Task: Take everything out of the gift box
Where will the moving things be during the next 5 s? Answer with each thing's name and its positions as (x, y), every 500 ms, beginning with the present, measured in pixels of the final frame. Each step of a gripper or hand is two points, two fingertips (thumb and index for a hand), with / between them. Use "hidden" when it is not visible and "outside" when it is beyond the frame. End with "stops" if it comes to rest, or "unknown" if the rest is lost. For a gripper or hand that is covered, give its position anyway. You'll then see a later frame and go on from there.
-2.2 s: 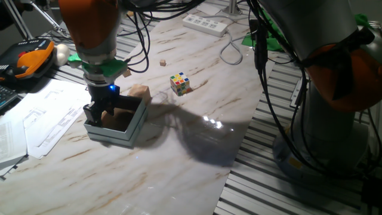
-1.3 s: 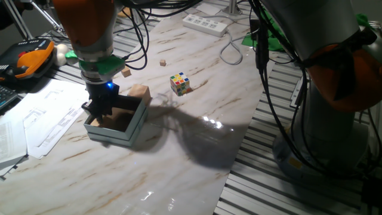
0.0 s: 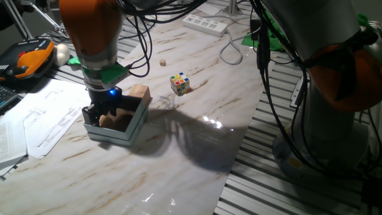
wooden block: (107, 122) (107, 122) (107, 122) (107, 122) (108, 121) (108, 120) (108, 116) (109, 106) (111, 94) (120, 83) (120, 85)
human hand on the left: outside outside outside outside outside (162, 34)/(162, 38) (161, 26)/(160, 30) (161, 12)/(158, 16) outside outside outside
human hand on the right: outside outside outside outside outside (167, 44)/(168, 51) (160, 26)/(162, 32) (162, 12)/(162, 18) outside outside outside
gripper: (97, 127)/(112, 115) (96, 125)/(111, 114) (96, 125)/(111, 114) (97, 129)/(113, 118) (96, 127)/(111, 116) (99, 126)/(109, 118) (99, 123)/(108, 114) (101, 110)/(110, 101) (106, 92)/(114, 84) (115, 84)/(122, 77) (122, 83)/(128, 75)

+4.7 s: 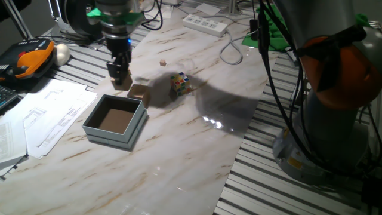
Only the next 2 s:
wooden block: (121, 81) (119, 87) (118, 92) stops
gripper: (120, 83)/(125, 76) (120, 84)/(126, 77) (112, 88)/(122, 78) (110, 86)/(117, 80) (122, 83)/(123, 82)

